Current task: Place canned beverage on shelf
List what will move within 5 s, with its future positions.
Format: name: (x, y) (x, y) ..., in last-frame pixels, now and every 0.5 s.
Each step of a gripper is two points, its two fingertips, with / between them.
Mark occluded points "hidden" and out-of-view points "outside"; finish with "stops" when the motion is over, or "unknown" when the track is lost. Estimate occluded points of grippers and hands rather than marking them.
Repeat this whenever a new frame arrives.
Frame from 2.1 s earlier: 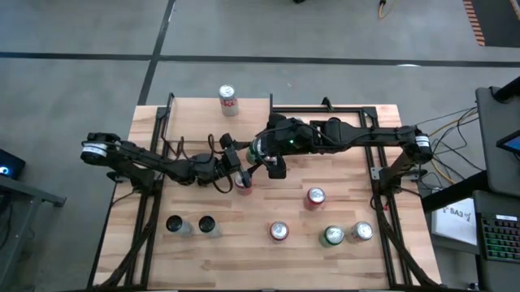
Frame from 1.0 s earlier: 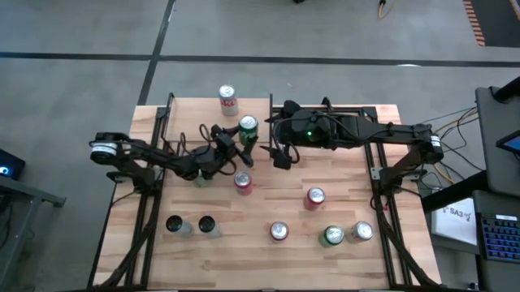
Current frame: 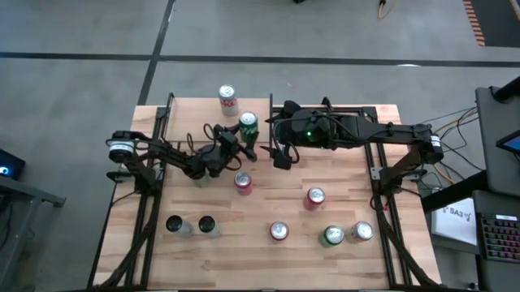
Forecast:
robot's left gripper: (245, 122)/(257, 131) (245, 122)/(257, 130) (244, 121)/(256, 130) (244, 121)/(257, 130) (242, 120)/(258, 132) (236, 119)/(252, 132) (218, 118)/(235, 133) (228, 138)/(234, 149) (234, 139)/(234, 139) (238, 131)/(238, 131) (242, 127)/(242, 127)
robot's right gripper: (261, 146)/(265, 123) (261, 146)/(265, 123) (261, 146)/(265, 123) (261, 146)/(265, 123) (261, 146)/(266, 123) (261, 147)/(267, 124) (264, 153)/(268, 131) (262, 158)/(265, 141) (261, 150)/(261, 150) stops

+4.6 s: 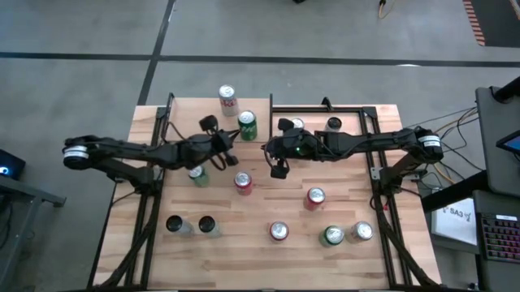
green soda can: (248, 126) (251, 124) (251, 124) (251, 124) (251, 124) (252, 122) (253, 120) (253, 118) stops
robot's left gripper: (239, 131)/(239, 131) (238, 124)/(238, 124) (230, 119)/(230, 119) (218, 118)/(218, 118) stops
robot's right gripper: (261, 147)/(261, 147) (260, 145)/(260, 145) (247, 140)/(247, 140) (244, 134)/(244, 134) (246, 131)/(246, 131) (248, 127)/(248, 127) (250, 124)/(250, 124) (251, 121)/(251, 121) stops

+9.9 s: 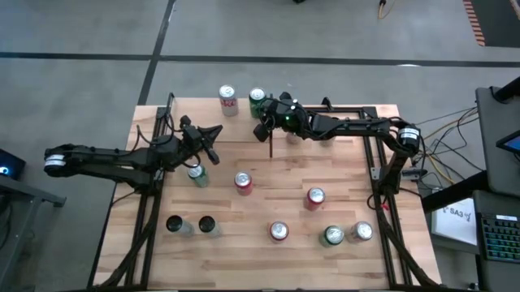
robot's left gripper: (222, 126)/(222, 126) (222, 126)/(222, 126) (222, 126)/(222, 126) (222, 126)/(222, 126) (224, 129)/(224, 129) (229, 145)/(229, 145) (220, 151)/(220, 151) (220, 151)/(220, 151) (225, 142)/(225, 142) (230, 140)/(230, 140) (230, 139)/(230, 139)

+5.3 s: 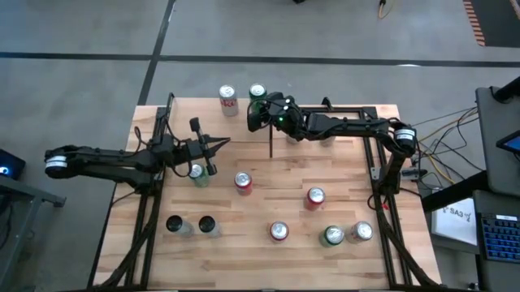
robot's left gripper: (230, 138)/(230, 138) (230, 138)/(230, 138) (230, 138)/(230, 138) (229, 138)/(229, 138) (230, 138)/(230, 138) (230, 138)/(230, 138) (230, 138)/(230, 138) (230, 138)/(230, 138) (230, 140)/(230, 140) (233, 157)/(233, 157) (242, 165)/(242, 165)
robot's right gripper: (257, 103)/(257, 103) (259, 99)/(259, 99) (256, 104)/(256, 104) (250, 107)/(250, 107) (253, 101)/(253, 101) (254, 100)/(254, 100) (256, 100)/(256, 100) (251, 104)/(251, 104) (263, 124)/(263, 124) (279, 151)/(279, 151) (281, 166)/(281, 166)

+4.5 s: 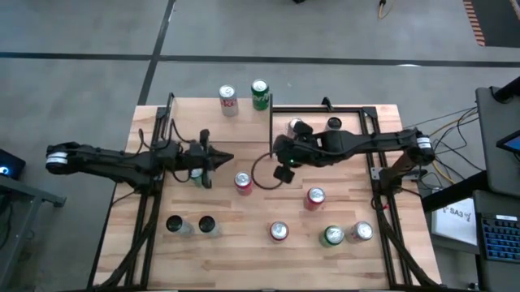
robot's left gripper: (233, 157)/(233, 157) (242, 165)/(242, 165) (237, 173)/(237, 173) (237, 181)/(237, 181) (237, 184)/(237, 184) (240, 182)/(241, 186) (240, 174)/(243, 190) (240, 172)/(245, 189) stops
robot's right gripper: (279, 151)/(279, 151) (281, 166)/(281, 166) (285, 174)/(285, 174) (288, 172)/(288, 172) (292, 169)/(292, 169) stops

